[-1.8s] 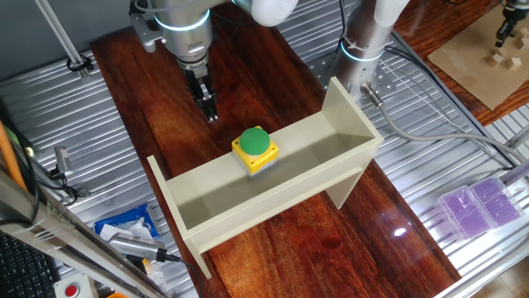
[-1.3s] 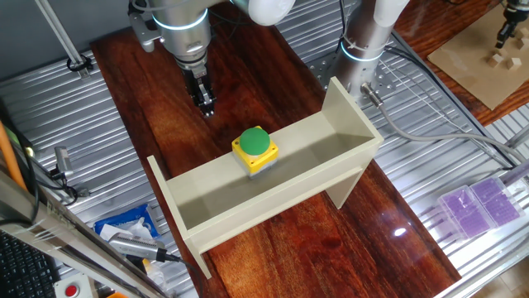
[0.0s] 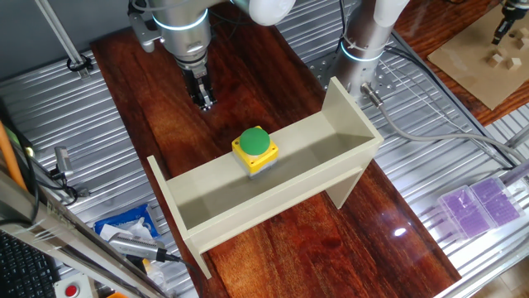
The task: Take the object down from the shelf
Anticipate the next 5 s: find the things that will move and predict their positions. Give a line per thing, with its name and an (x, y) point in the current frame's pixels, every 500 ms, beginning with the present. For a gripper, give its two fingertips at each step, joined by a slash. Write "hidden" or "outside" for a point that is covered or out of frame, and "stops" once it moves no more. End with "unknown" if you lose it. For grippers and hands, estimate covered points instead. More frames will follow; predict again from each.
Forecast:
gripper: (204, 110)/(204, 110) (204, 110)/(204, 110) (205, 109)/(205, 109) (205, 108)/(205, 108) (205, 108)/(205, 108) (205, 108)/(205, 108) (205, 98)/(205, 98) (209, 78)/(209, 78) (208, 78)/(208, 78) (215, 70)/(215, 70) (219, 67)/(219, 67)

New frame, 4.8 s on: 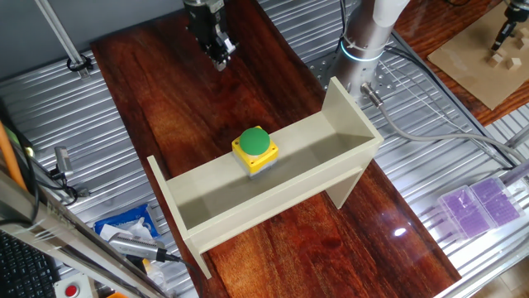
gripper: (220, 66)/(220, 66) (220, 66)/(220, 66) (222, 71)/(222, 71) (228, 91)/(228, 91) (229, 92)/(229, 92) (245, 108)/(243, 107) (254, 124)/(242, 113) (258, 129)/(239, 106) (259, 142)/(233, 109) (257, 154)/(231, 119) (257, 158)/(232, 124)

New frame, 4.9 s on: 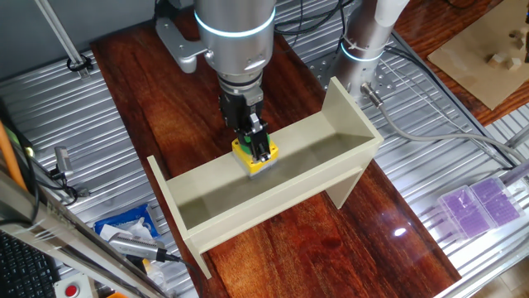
yellow box with green push button: (255, 151) (255, 151) (255, 151) (255, 151) (255, 151) (253, 144) (249, 132) (247, 121) (248, 120) (240, 110) (227, 94)
gripper: (256, 158)/(232, 124) (258, 159)/(235, 125) (260, 163)/(237, 128) (260, 168)/(238, 133) (259, 168)/(239, 137) (258, 165)/(240, 139) (255, 146)/(236, 122) (252, 132)/(231, 110) (252, 132)/(230, 110) (244, 122)/(224, 100) (233, 101)/(210, 83)

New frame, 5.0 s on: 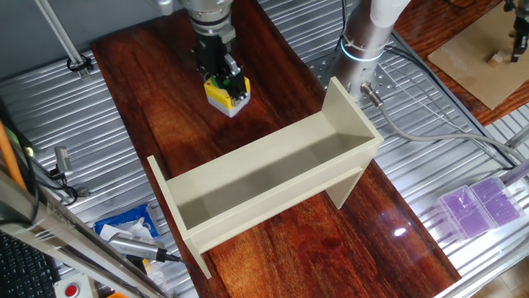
yellow box with green push button: (227, 94) (223, 91) (220, 86) (216, 84) (215, 86) (215, 90) (214, 93) (214, 96) (209, 110) (209, 113) (209, 119)
gripper: (233, 101)/(211, 84) (232, 99)/(209, 82) (223, 93)/(203, 75) (223, 92)/(201, 76) (222, 92)/(201, 76) (220, 102)/(200, 86) (221, 102)/(200, 88) (220, 102)/(201, 87) (212, 120)/(196, 103) (213, 120)/(197, 104) (211, 124)/(198, 107)

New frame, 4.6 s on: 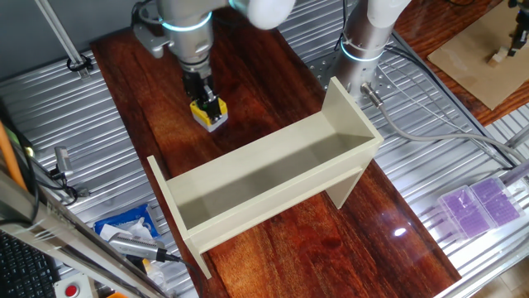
yellow box with green push button: (209, 113) (209, 120) (209, 124) (209, 124) (210, 125) stops
gripper: (212, 121)/(197, 105) (211, 127)/(198, 109) (210, 133)/(198, 115) (210, 133)/(198, 116) (210, 135)/(199, 117) (210, 136)/(199, 118) (210, 138)/(199, 120) (210, 137)/(199, 120) (211, 138)/(198, 120) (211, 137)/(198, 120) (212, 132)/(198, 114)

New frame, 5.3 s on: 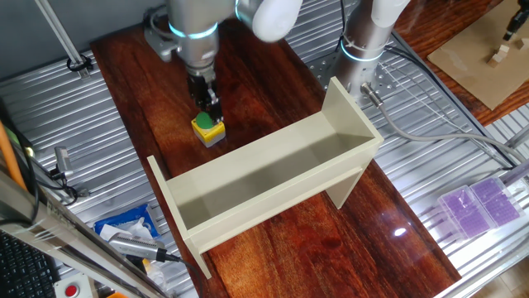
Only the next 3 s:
gripper: (214, 124)/(199, 107) (214, 118)/(201, 105) (210, 112)/(208, 110) (207, 109)/(207, 109) (196, 102)/(196, 102) (196, 101)/(196, 101) (193, 99)/(193, 99)

